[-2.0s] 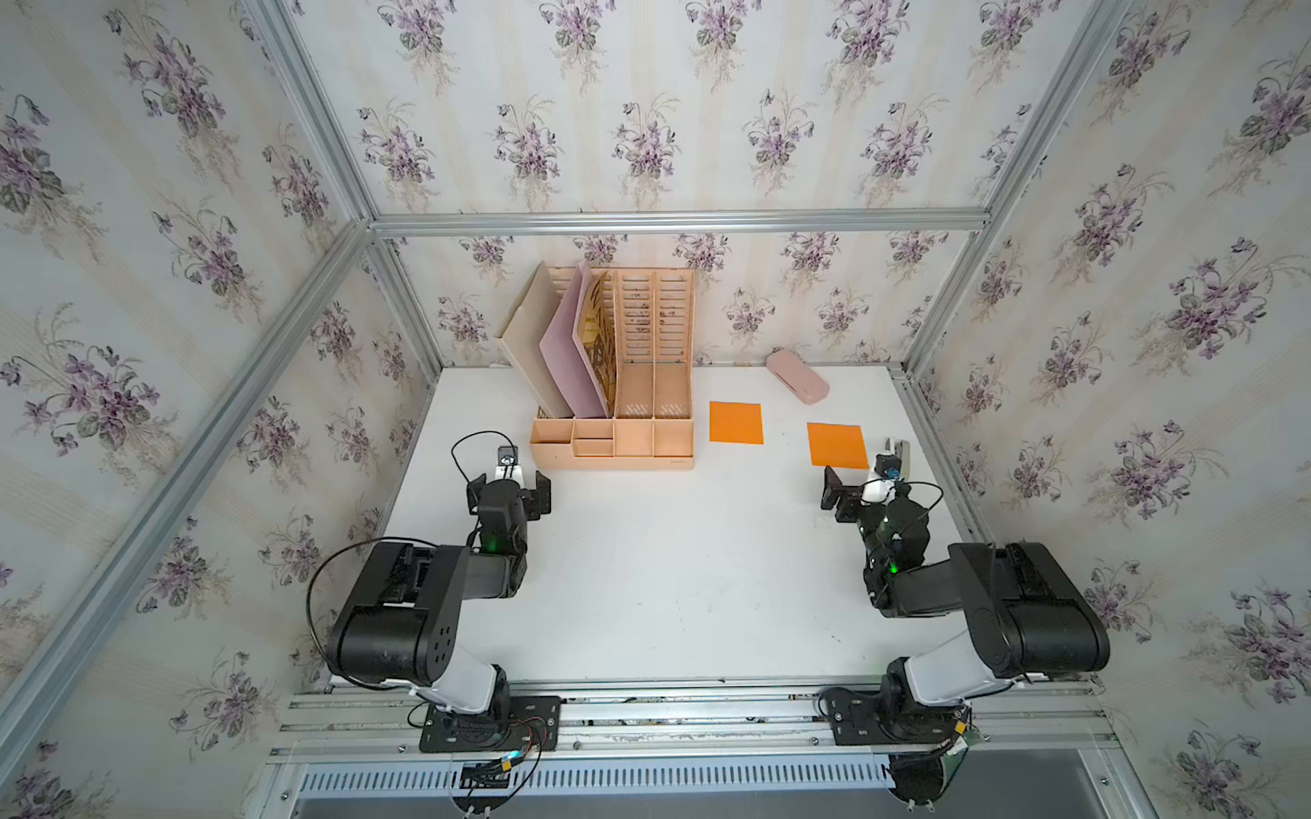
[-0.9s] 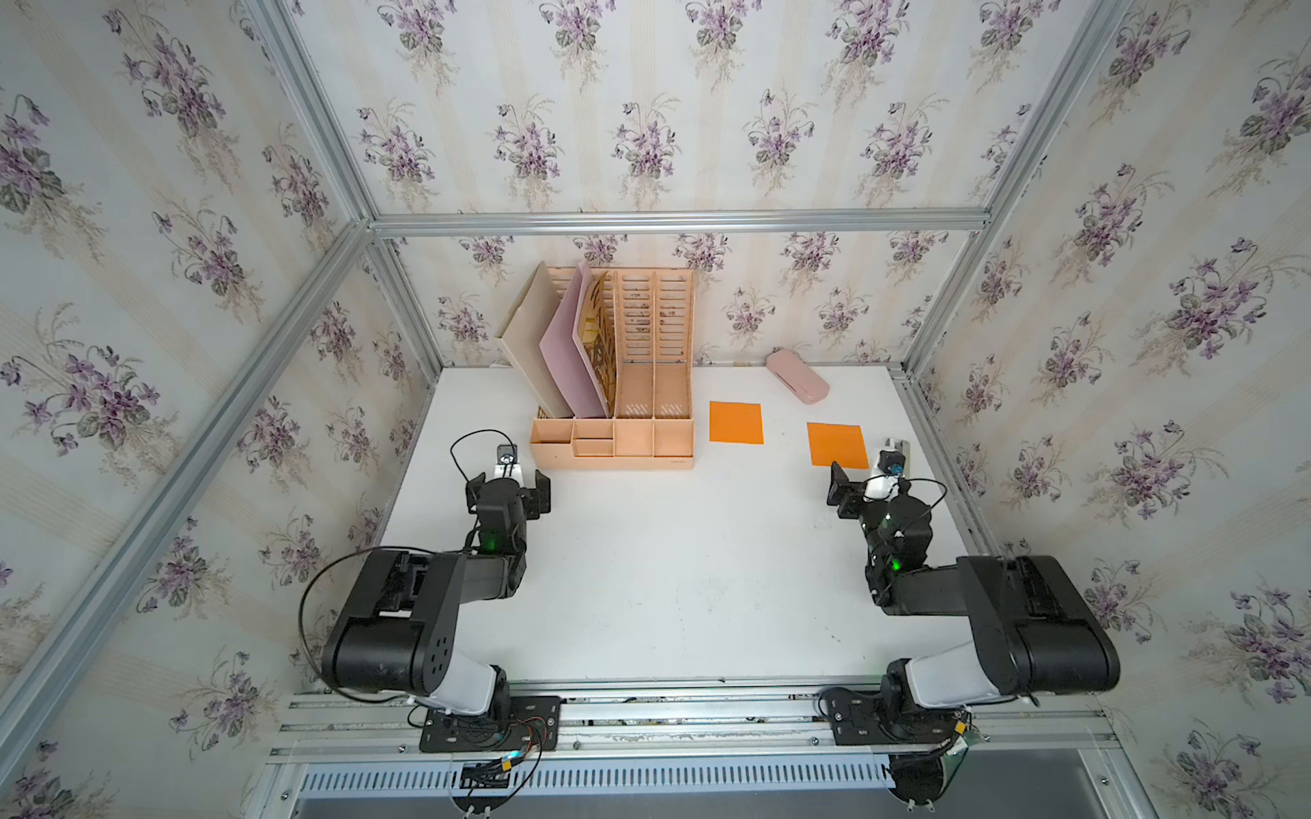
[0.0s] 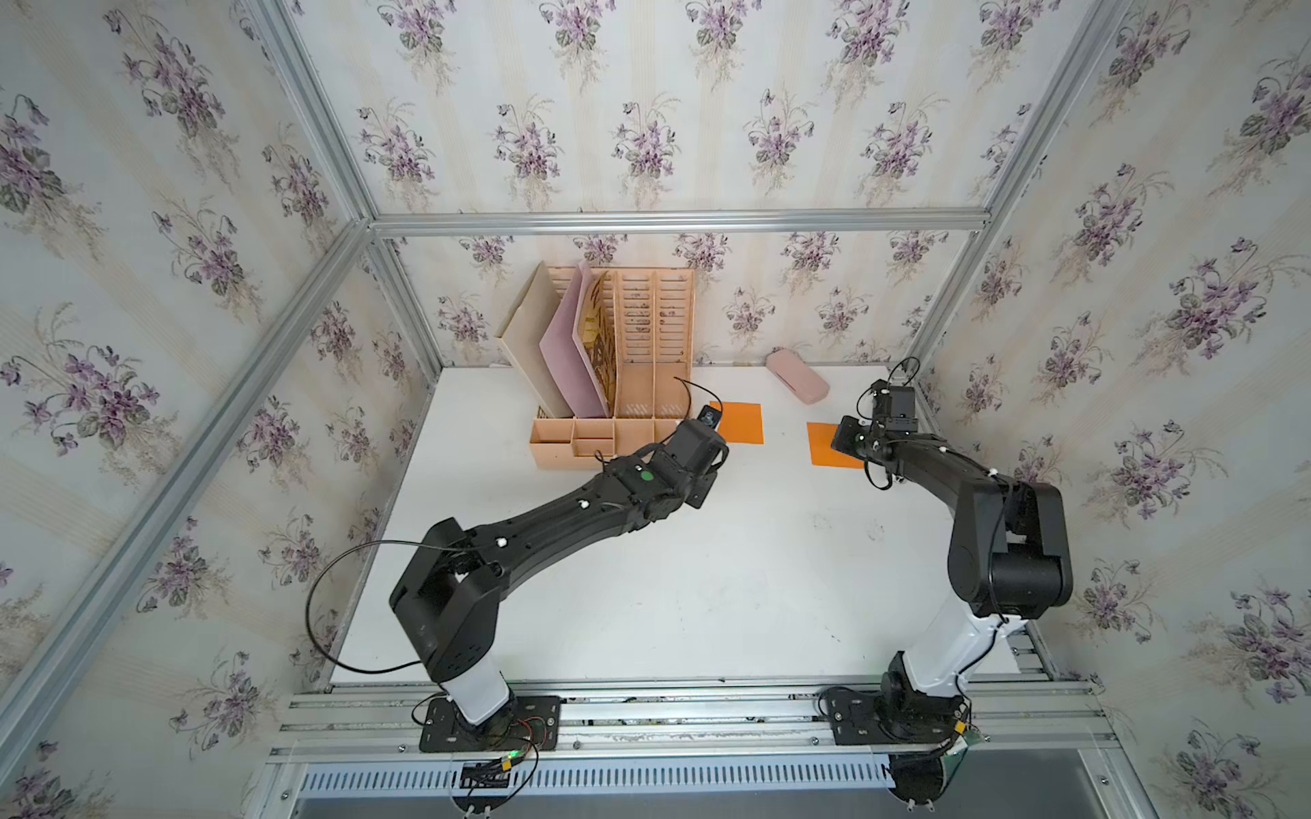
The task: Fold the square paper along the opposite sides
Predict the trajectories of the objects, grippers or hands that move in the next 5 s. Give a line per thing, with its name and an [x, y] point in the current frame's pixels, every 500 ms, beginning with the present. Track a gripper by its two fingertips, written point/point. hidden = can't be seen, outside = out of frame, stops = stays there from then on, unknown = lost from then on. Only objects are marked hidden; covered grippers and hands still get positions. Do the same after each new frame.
orange square paper: [836, 444] [836, 444] [827, 455] [793, 508] [725, 550] [682, 554] stops
robot's left gripper: [689, 463]/[691, 464] [724, 479]/[725, 479] [713, 478]/[714, 479] [690, 482]/[691, 482] [666, 532]/[667, 532] [668, 560]/[669, 560] [659, 563]/[660, 563] [668, 558]/[668, 558] stops
robot's right gripper: [842, 435]/[843, 436] [846, 438]/[847, 439] [832, 450]/[832, 450] [798, 512]/[799, 512] [731, 548]/[732, 548] [688, 547]/[688, 548] [688, 548]/[689, 548] [685, 548]/[686, 548] [695, 555]/[696, 555] [703, 538]/[719, 539] [694, 552]/[712, 554]

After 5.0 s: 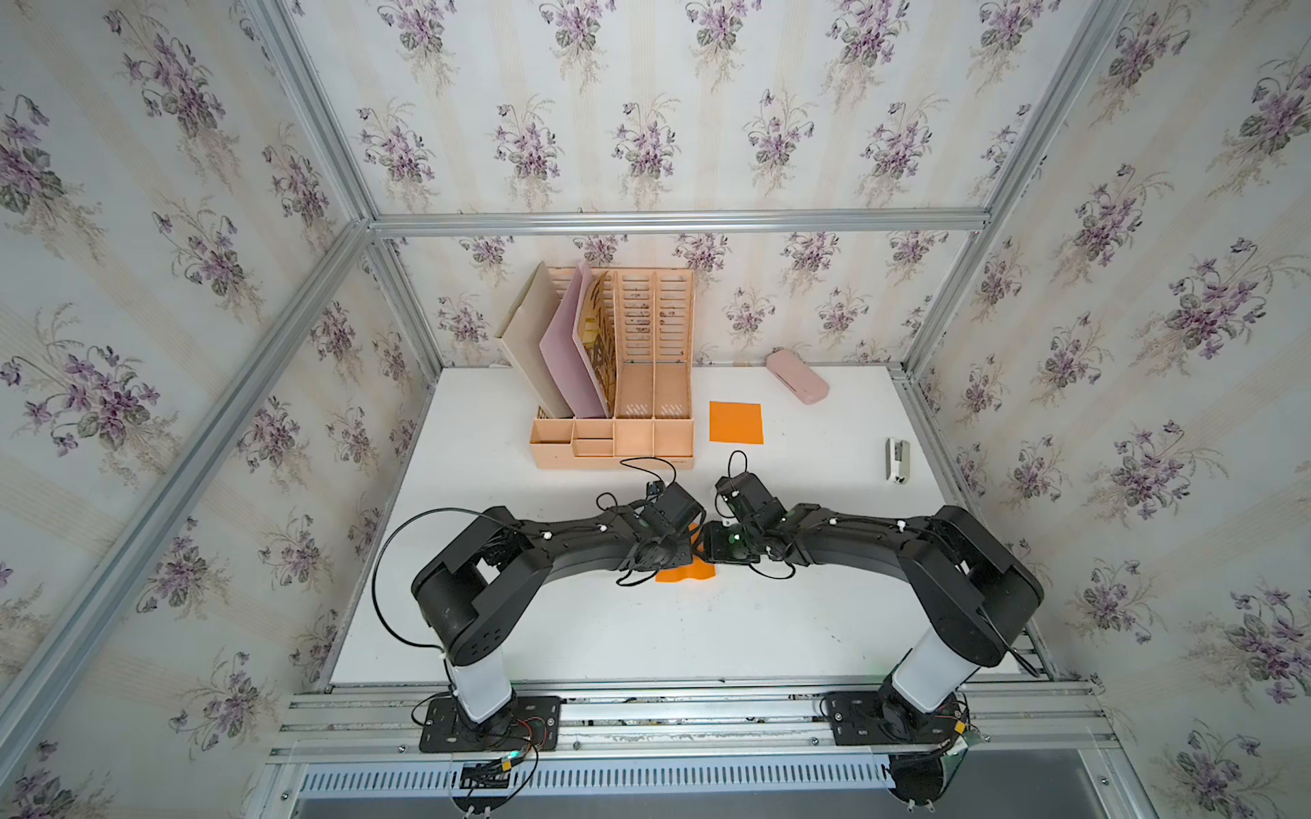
orange square paper: [686, 553] [684, 553] [684, 553] [680, 550] [679, 550] [676, 553] [677, 555] [682, 559] [695, 543] [718, 469] [728, 421]
robot's left gripper: [672, 555]/[673, 555] [673, 555]/[674, 555] [670, 555]/[671, 555] [668, 554]/[669, 554] [666, 553]/[667, 553] [667, 557]/[668, 557] [671, 554]/[672, 554] [673, 545]/[674, 545] [640, 473]/[660, 476] [620, 438]/[674, 457] [655, 433]/[697, 462]
robot's right gripper: [694, 552]/[712, 554] [684, 550]/[710, 553] [682, 549]/[711, 551] [677, 541]/[702, 542] [674, 543]/[697, 543] [671, 546]/[694, 543] [670, 548]/[688, 544] [674, 548]/[683, 546] [688, 547]/[698, 545] [716, 449]/[726, 448] [732, 404]/[737, 398]

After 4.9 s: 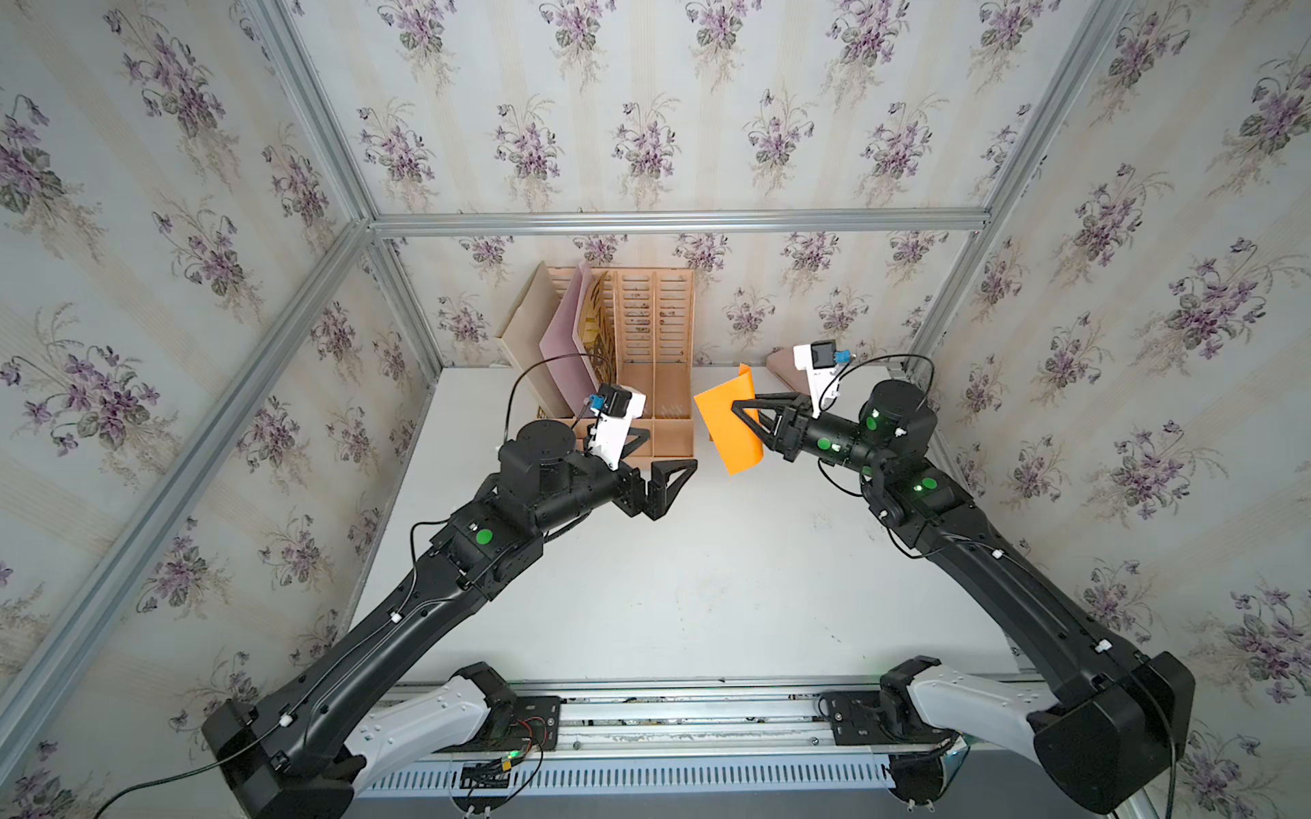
orange square paper: [729, 422] [725, 418] [723, 412] [714, 408] [711, 407] [709, 406] [709, 405] [712, 384] [711, 427] stops
robot's left gripper: [649, 434]/[694, 463] [674, 419]/[708, 446] [687, 409]/[713, 428] [696, 401]/[708, 410] [697, 400]/[706, 406] [696, 397]/[702, 402] [699, 398]/[699, 398] [701, 374]/[701, 374] [697, 419]/[697, 420] [692, 425]/[693, 426] [684, 408]/[685, 408]
robot's right gripper: [733, 405]/[739, 400] [733, 402]/[731, 393] [730, 394]/[729, 387] [718, 391]/[718, 384] [716, 390]/[716, 385] [715, 389]/[714, 384] [713, 389]/[712, 384] [730, 380]/[742, 361] [754, 391]/[785, 370] [746, 431]/[755, 397] [750, 443]/[750, 406]

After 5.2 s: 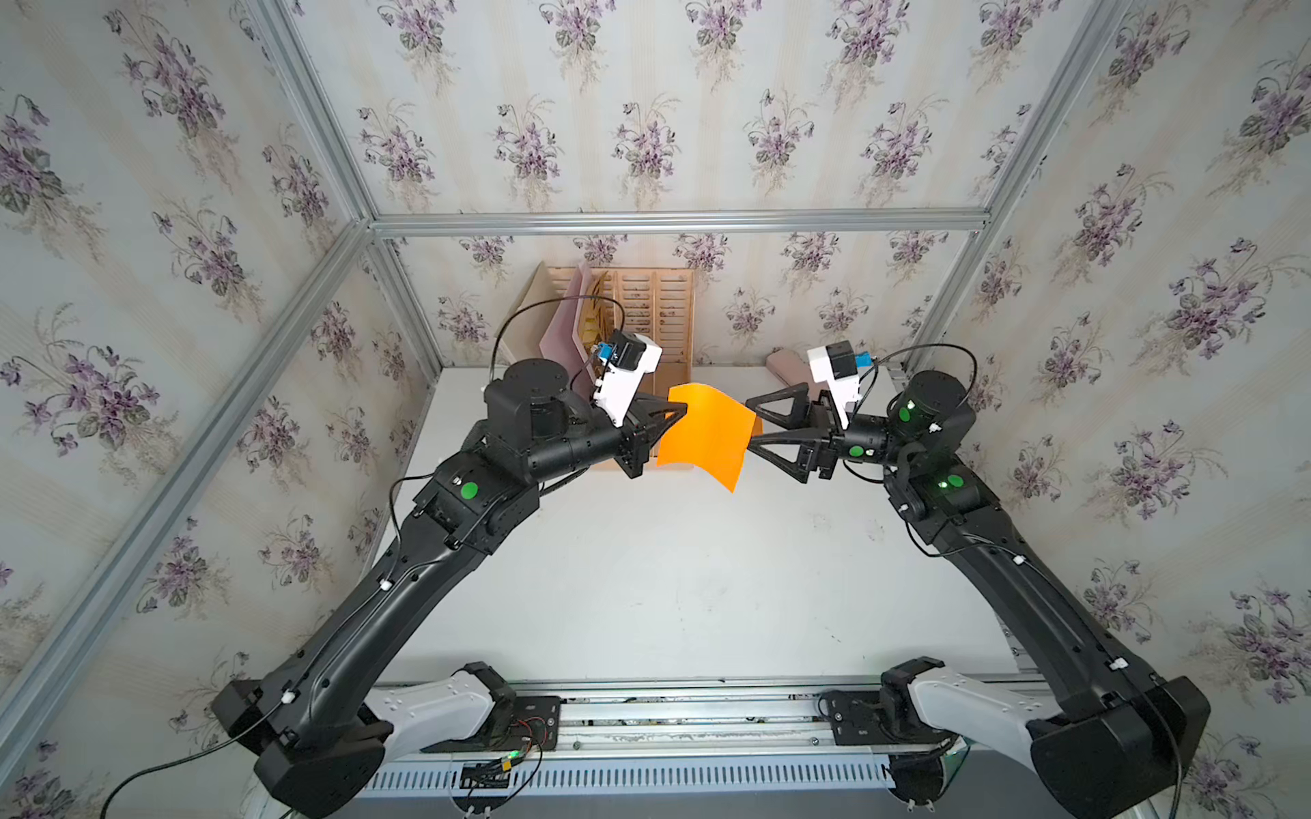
robot's left gripper: [685, 407]/[686, 408] [690, 409]/[691, 410] [690, 407]/[690, 408] [689, 405]/[690, 406] [691, 406]/[692, 406] [701, 417]/[702, 417] stops
robot's right gripper: [748, 440]/[747, 405] [744, 437]/[743, 405] [745, 442]/[742, 409] [730, 452]/[724, 418] [711, 449]/[704, 418] [700, 442]/[694, 419] [698, 446]/[693, 429] stops

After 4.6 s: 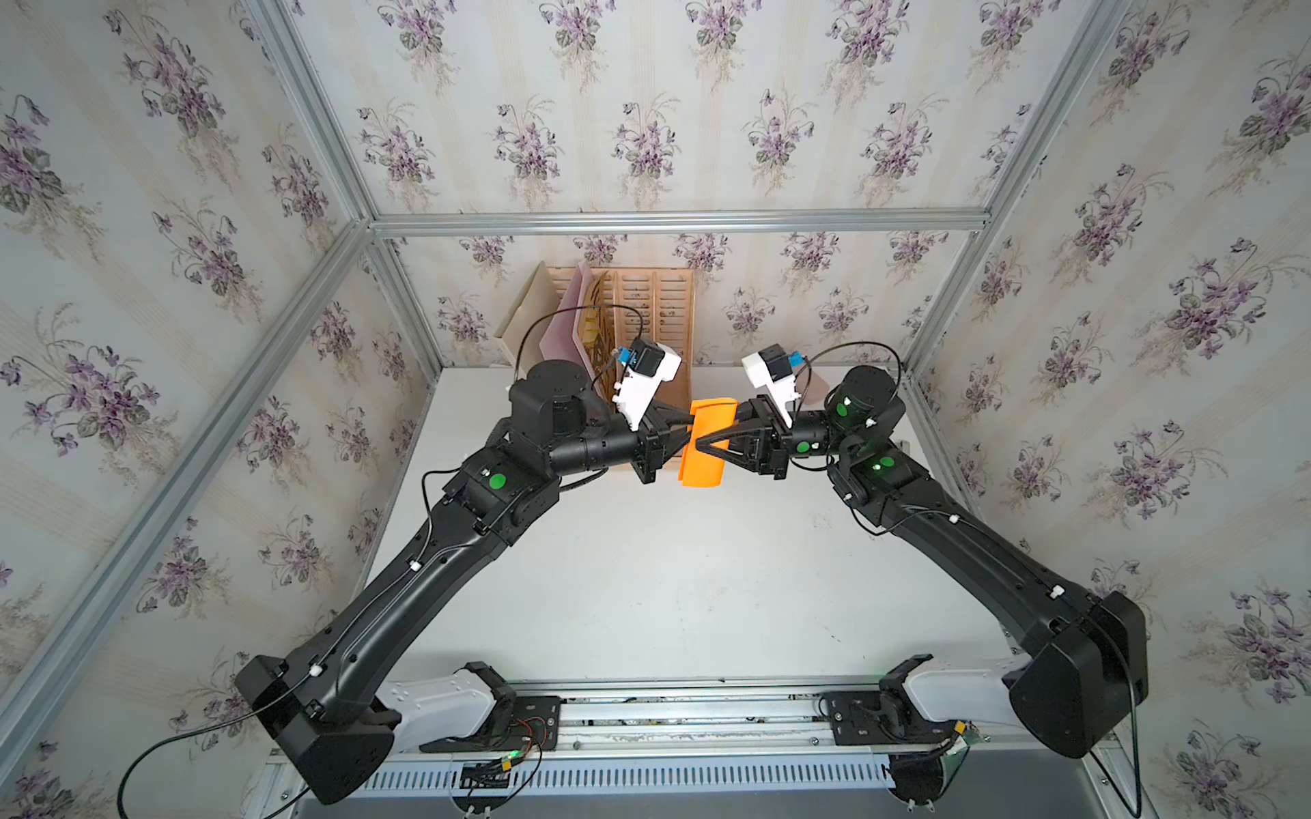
robot's left gripper: [708, 422]/[708, 423] [708, 422]/[708, 423] [707, 422]/[707, 423] [707, 421]/[707, 422] [707, 421]/[707, 422] [706, 421]/[707, 422] [702, 418]/[708, 424] [682, 401]/[700, 415] [622, 408]/[652, 423] [661, 445]/[681, 470] [668, 452]/[684, 474]

